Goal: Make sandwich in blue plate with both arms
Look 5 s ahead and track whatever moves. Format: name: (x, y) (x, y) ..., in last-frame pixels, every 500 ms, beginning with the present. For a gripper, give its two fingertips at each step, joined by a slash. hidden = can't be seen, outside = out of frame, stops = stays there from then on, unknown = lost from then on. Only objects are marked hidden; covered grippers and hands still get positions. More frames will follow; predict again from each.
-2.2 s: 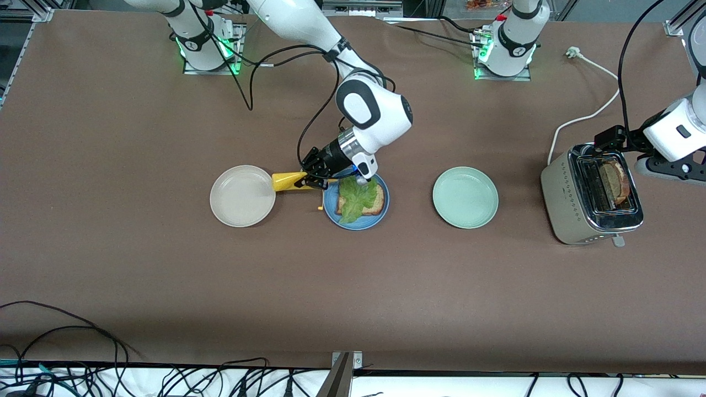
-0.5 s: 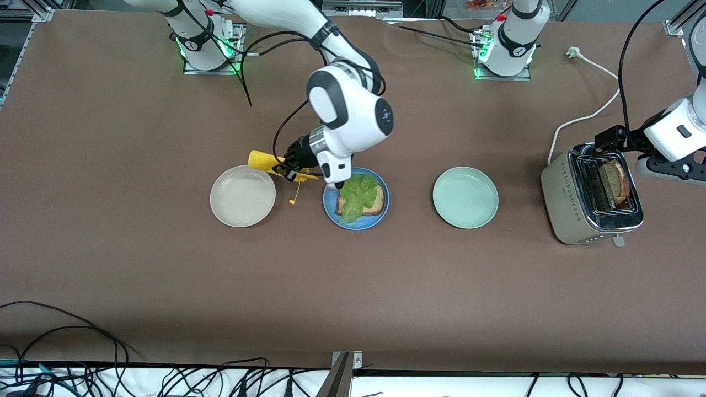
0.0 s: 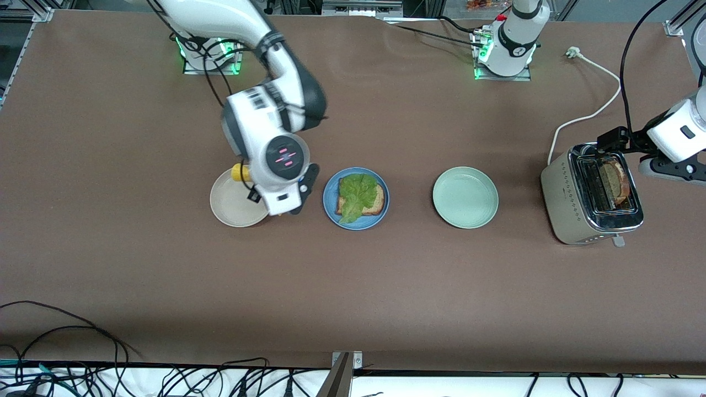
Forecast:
yellow mustard bottle: (248, 176) (239, 193) (206, 197) (187, 198) (181, 197) (185, 193) stops
robot's left gripper: (598, 155)/(639, 162) (607, 161)/(648, 168) (615, 168)/(656, 174) (616, 171)/(657, 177) (618, 182)/(658, 188) (617, 192)/(656, 197) (614, 193)/(651, 197) (614, 194)/(641, 197) (616, 195)/(640, 198) (624, 198)/(628, 198) (627, 199)/(630, 200)
robot's right gripper: (259, 182)/(261, 178) (238, 196)/(239, 192) (210, 195)/(209, 191) (192, 197)/(190, 194) (186, 195)/(184, 192) (192, 192)/(189, 189) (197, 193)/(190, 183) (188, 199)/(172, 173) (153, 206)/(137, 177) (125, 203)/(120, 168) (123, 193)/(134, 160)

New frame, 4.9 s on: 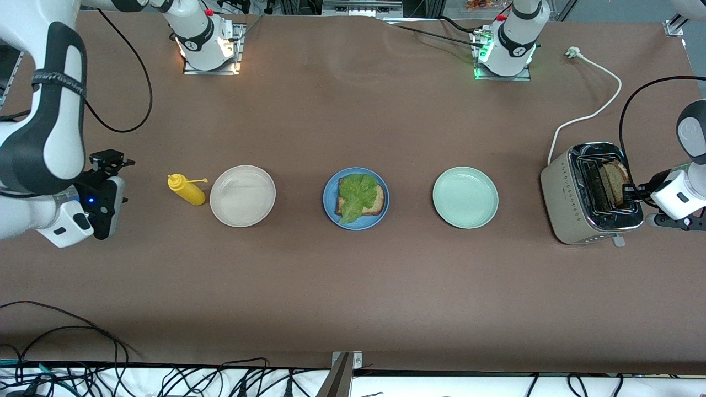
toasted bread slice: (614, 184) (621, 186) (627, 185) (629, 189) (620, 190) (559, 193) (493, 184) (432, 173) (374, 164) (354, 172) (348, 181)
robot's left gripper: (626, 199)/(628, 199) (638, 206)/(640, 206) (651, 205)/(653, 205) (655, 203)/(657, 204) (641, 203)/(643, 203) (583, 202)/(585, 203) (506, 195)/(507, 196) (430, 181)/(431, 182) (380, 177)/(381, 177) (361, 185)/(363, 185) (355, 192)/(356, 192)
robot's right gripper: (124, 197)/(131, 162) (136, 171)/(161, 144) (143, 167)/(176, 154) (101, 168)/(137, 164) (65, 134)/(106, 136) (45, 122)/(88, 125) (44, 114)/(87, 117) (45, 113)/(88, 116) (45, 114)/(88, 116) (45, 117)/(88, 119) (32, 123)/(76, 126)

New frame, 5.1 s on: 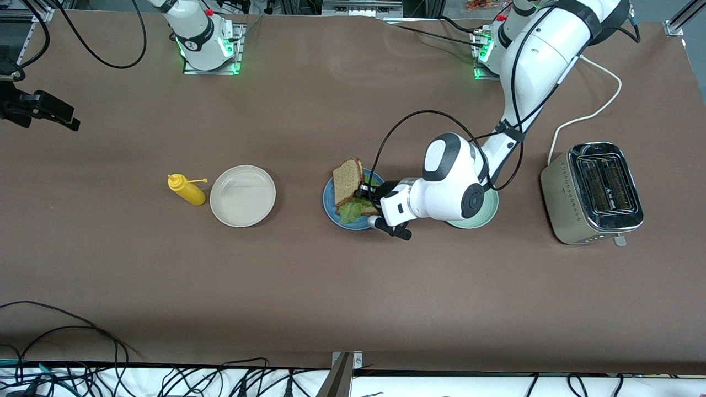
toasted bread slice: (347, 182) (349, 186) (354, 191) (358, 196) stops
robot's left gripper: (355, 193)/(356, 194) (357, 201)/(358, 201) (363, 208)/(364, 209) (369, 213)/(371, 214) (366, 209)/(377, 218) (372, 204)/(392, 224) (405, 192)/(432, 213) (458, 160)/(495, 177) (539, 123)/(583, 133) (558, 113)/(603, 120) (561, 120)/(606, 126)

